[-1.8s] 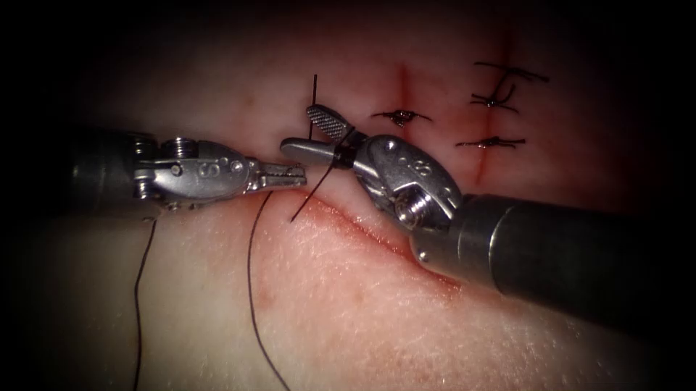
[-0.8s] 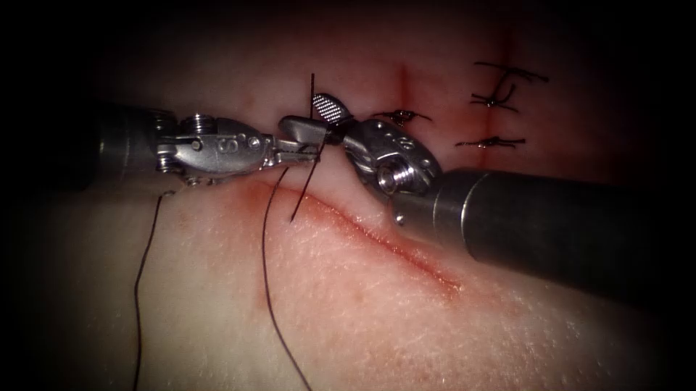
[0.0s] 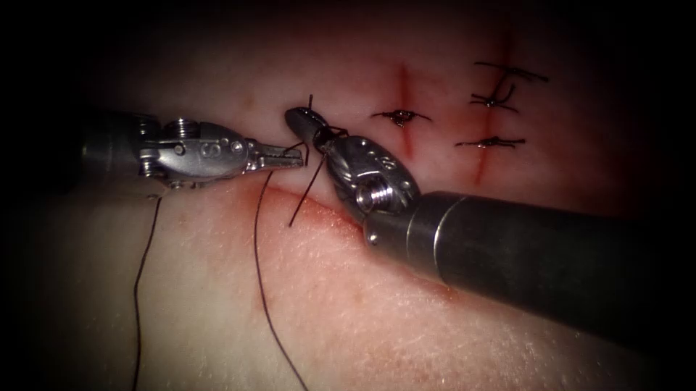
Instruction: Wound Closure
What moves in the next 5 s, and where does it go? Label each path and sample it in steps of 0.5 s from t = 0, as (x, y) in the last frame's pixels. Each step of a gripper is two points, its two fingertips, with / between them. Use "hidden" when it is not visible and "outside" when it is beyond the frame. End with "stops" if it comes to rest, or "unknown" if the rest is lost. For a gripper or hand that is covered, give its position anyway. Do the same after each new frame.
black suture thread: (257, 220) (238, 218) (244, 202) (251, 189) (249, 187) (246, 190) (245, 191) (249, 193) (251, 193) (241, 195) (213, 217)
short black suture tail: (308, 117) (288, 154) (288, 179) (296, 215) (306, 273) (282, 273) (261, 268) (262, 284) (263, 287) (300, 295) (309, 296)
left gripper: (301, 153)/(302, 163) (261, 122)/(262, 132) (258, 52)/(258, 60) (261, 3)/(261, 10) outside (272, 1)/(272, 8) outside outside outside (301, 1)/(301, 8) (235, 65)/(235, 75)
right gripper: (287, 116)/(294, 110) (271, 156)/(278, 149) (273, 179)/(280, 171) (280, 217)/(288, 210) (289, 285)/(298, 277) (255, 281)/(266, 273) (231, 272)/(241, 263) (234, 289)/(243, 281) (235, 293)/(245, 285) (193, 365)/(228, 320) (206, 389)/(238, 360)

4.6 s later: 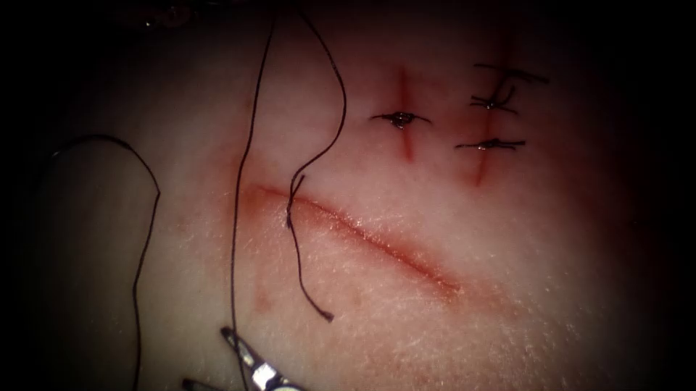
black suture thread: (238, 195) (207, 223) (207, 230) (207, 237) (220, 240) (236, 242) (239, 244) (244, 247) (245, 249) (245, 253) (241, 256)
left gripper: (301, 1)/(301, 8) (219, 81)/(219, 92) (221, 134)/(221, 145) (224, 186)/(224, 197) (248, 208)/(248, 219) (279, 223)/(278, 233) (295, 216)/(293, 226) (293, 217)/(291, 227) (290, 221)/(288, 231) (287, 230)/(285, 241) (282, 251)/(280, 262)
right gripper: (183, 383)/(224, 329) (212, 390)/(241, 367) (247, 321)/(265, 303) (281, 251)/(288, 239) (257, 219)/(260, 208) (219, 198)/(220, 185) (246, 259)/(239, 248) (291, 309)/(280, 301) (334, 327)/(286, 305) (324, 323)/(290, 307) (305, 306)/(294, 301)

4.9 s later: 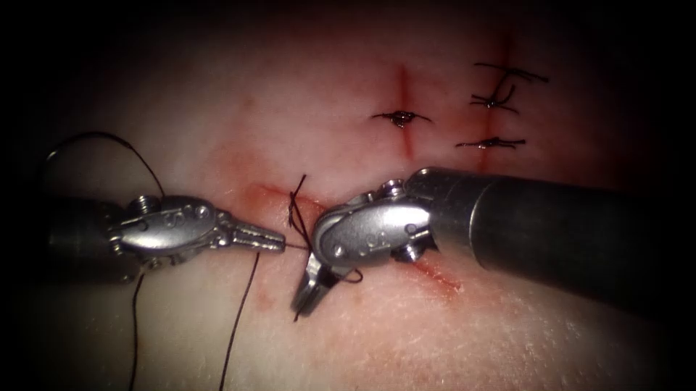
black suture thread: (245, 255) (228, 261) (223, 263) (217, 265) (213, 266) (215, 264) (215, 258) (196, 234) (178, 211) (193, 217) (224, 230)
short black suture tail: (307, 294) (306, 243) (307, 213) (308, 182) (308, 157) (305, 156) (304, 153) (303, 145) (303, 136) (306, 135) (310, 135)
left gripper: (285, 239)/(283, 250) (270, 301)/(268, 312) outside outside outside outside outside outside (212, 139)/(210, 151) (242, 145)/(241, 156) (277, 181)/(275, 192)
right gripper: (306, 316)/(295, 311) (301, 268)/(291, 261) (305, 225)/(296, 218) (308, 182)/(300, 175) (310, 147)/(302, 139) (304, 145)/(298, 136) (291, 146)/(286, 137) (259, 157)/(256, 146) (226, 167)/(226, 156) (214, 167)/(216, 154) (229, 146)/(236, 133)

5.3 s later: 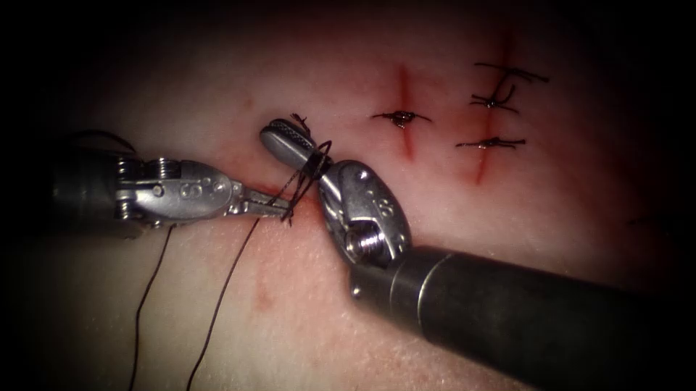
black suture thread: (234, 237) (237, 240) (217, 226) (193, 206) (240, 195) (266, 187) (241, 190) (196, 195) (182, 199) (173, 201) (172, 201)
short black suture tail: (310, 135) (308, 135) (295, 158) (278, 187) (279, 227) (290, 236) (297, 263) (300, 268) stops
left gripper: (290, 204)/(288, 215) (296, 216)/(295, 226) (277, 162)/(275, 172) (251, 92)/(249, 101) (279, 28)/(279, 36) (302, 1)/(302, 8) (283, 15)/(282, 24) (217, 42)/(217, 52) (205, 44)/(206, 56) (199, 48)/(200, 60) (201, 53)/(202, 65)
right gripper: (262, 133)/(272, 122) (268, 146)/(302, 120) (266, 165)/(292, 145) (262, 185)/(272, 176) (261, 229)/(270, 220) (275, 237)/(285, 229) (257, 276)/(300, 227) (291, 239)/(327, 191) (260, 223)/(293, 176) (236, 210)/(267, 163) (225, 196)/(252, 155)

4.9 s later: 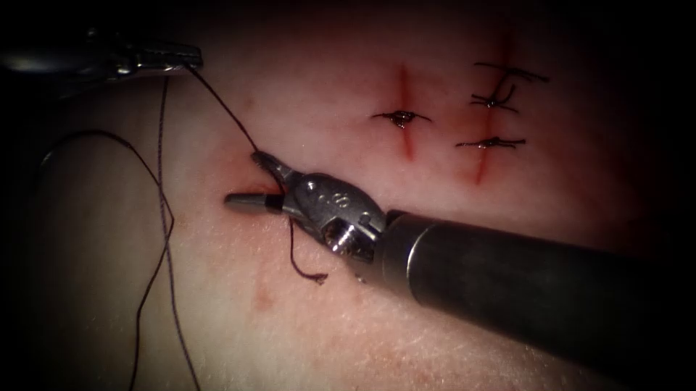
black suture thread: (172, 201) (172, 203) (169, 195) (184, 185) (226, 179) (220, 174) stops
short black suture tail: (300, 269) (299, 268) (300, 269) (300, 269) (300, 269) (300, 269) (300, 269) (300, 269) (300, 269) (300, 269) (280, 263)
left gripper: (200, 52)/(201, 64) (204, 56)/(206, 70) (194, 65)/(195, 77) (215, 41)/(216, 51) (244, 60)/(245, 68) (202, 50)/(226, 100) (174, 52)/(198, 114) (277, 211)/(294, 289) (321, 261)/(334, 325) (316, 249)/(327, 304) (302, 256)/(306, 283)
right gripper: (225, 201)/(254, 155) (224, 177)/(241, 154) (247, 176)/(282, 128) (398, 188)/(427, 136) (460, 187)/(484, 129) (448, 165)/(473, 100) (401, 232)/(415, 160) (385, 260)/(398, 189) (388, 263)/(400, 194) (396, 278)/(400, 213) (371, 285)/(371, 221)

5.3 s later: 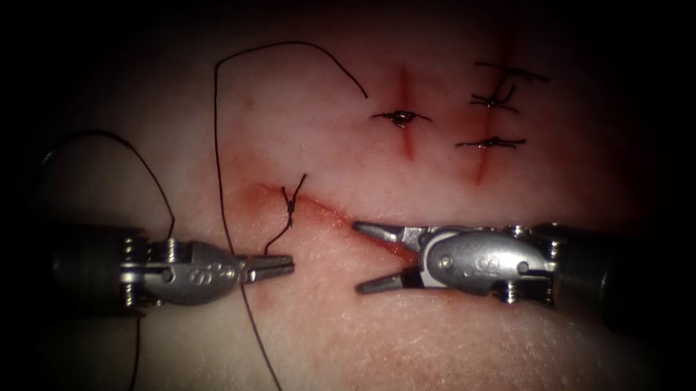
short black suture tail: (269, 258) (258, 244) (269, 251) (273, 255) (256, 226) (215, 144) (178, 89) (137, 89) (102, 104) stops
left gripper: (293, 260)/(294, 270) (278, 242)/(280, 253) (295, 247)/(296, 258) (299, 251)/(300, 262) (284, 222)/(285, 233) (246, 140)/(246, 151) (209, 86)/(210, 95) (181, 80)/(186, 99) (147, 82)/(161, 120) (96, 84)/(110, 131) (65, 86)/(80, 137)
right gripper: (357, 289)/(353, 226) (272, 268)/(265, 209) (250, 259)/(243, 204) (238, 249)/(234, 213) (271, 245)/(270, 225) (361, 259)/(362, 214) (413, 269)/(414, 209) (409, 274)/(411, 215) (408, 278)/(410, 219) stops

